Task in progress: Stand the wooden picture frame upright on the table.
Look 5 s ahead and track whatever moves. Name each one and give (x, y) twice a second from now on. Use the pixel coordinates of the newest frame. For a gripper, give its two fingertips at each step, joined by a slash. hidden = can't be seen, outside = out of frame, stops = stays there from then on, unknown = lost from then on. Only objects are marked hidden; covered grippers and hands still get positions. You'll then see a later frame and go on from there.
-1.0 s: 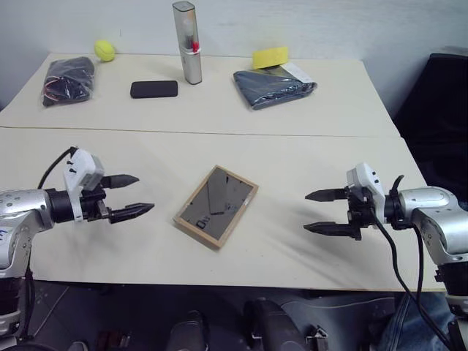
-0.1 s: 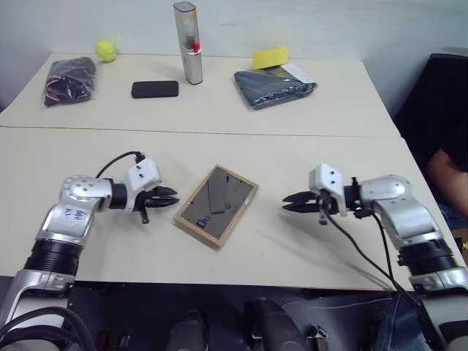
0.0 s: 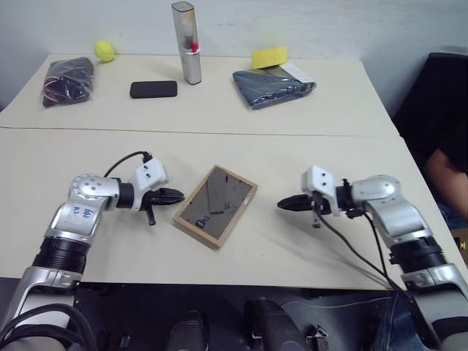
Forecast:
wooden picture frame: (216, 206) (225, 215) (228, 216) (223, 211) (211, 197) (214, 195) (211, 192) (214, 190) (215, 185) (219, 175) (222, 162)
left gripper: (184, 195)/(184, 198) (195, 220)/(195, 223) (203, 224)/(209, 221) (223, 231)/(230, 227) (211, 222)/(216, 218) (212, 222)/(217, 218) (210, 220)/(215, 216) (212, 218)/(217, 213) (213, 214)/(218, 209) (204, 207)/(211, 208) (176, 203)/(187, 215)
right gripper: (277, 203)/(277, 205) (262, 195)/(262, 197) (258, 215)/(258, 218) (256, 209)/(255, 215) (257, 177)/(253, 201) (226, 171)/(221, 200) (232, 172)/(228, 205) (235, 167)/(232, 197) (249, 158)/(250, 190) (242, 155)/(245, 180) (237, 162)/(238, 179)

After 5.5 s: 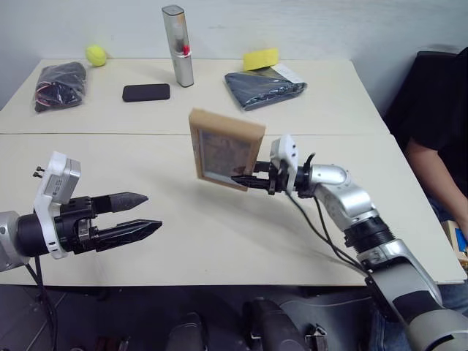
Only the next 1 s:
wooden picture frame: (225, 150) (225, 181) (237, 182)
left gripper: (148, 198)/(162, 223) (152, 192)/(167, 219) (159, 190)/(172, 219)
right gripper: (233, 170)/(230, 178) (233, 198)/(231, 205) (288, 192)/(288, 219)

